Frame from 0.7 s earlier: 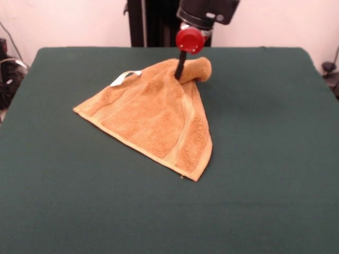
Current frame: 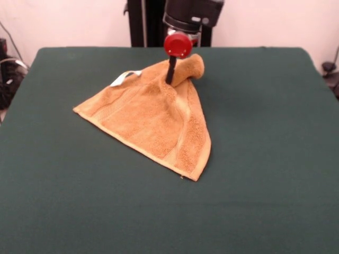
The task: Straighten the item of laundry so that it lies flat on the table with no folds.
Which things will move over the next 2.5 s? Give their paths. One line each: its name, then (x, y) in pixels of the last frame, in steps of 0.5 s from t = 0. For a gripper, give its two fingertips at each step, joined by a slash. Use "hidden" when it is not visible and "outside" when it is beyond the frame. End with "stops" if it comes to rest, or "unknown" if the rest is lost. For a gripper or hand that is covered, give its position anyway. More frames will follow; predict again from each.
orange towel: (156, 114) (157, 108) (158, 101) (156, 99) stops
gripper: (165, 82)/(168, 74) (180, 63)/(181, 60) (177, 55)/(177, 55) (161, 55)/(161, 55) (160, 53)/(160, 53) (165, 47)/(165, 47)

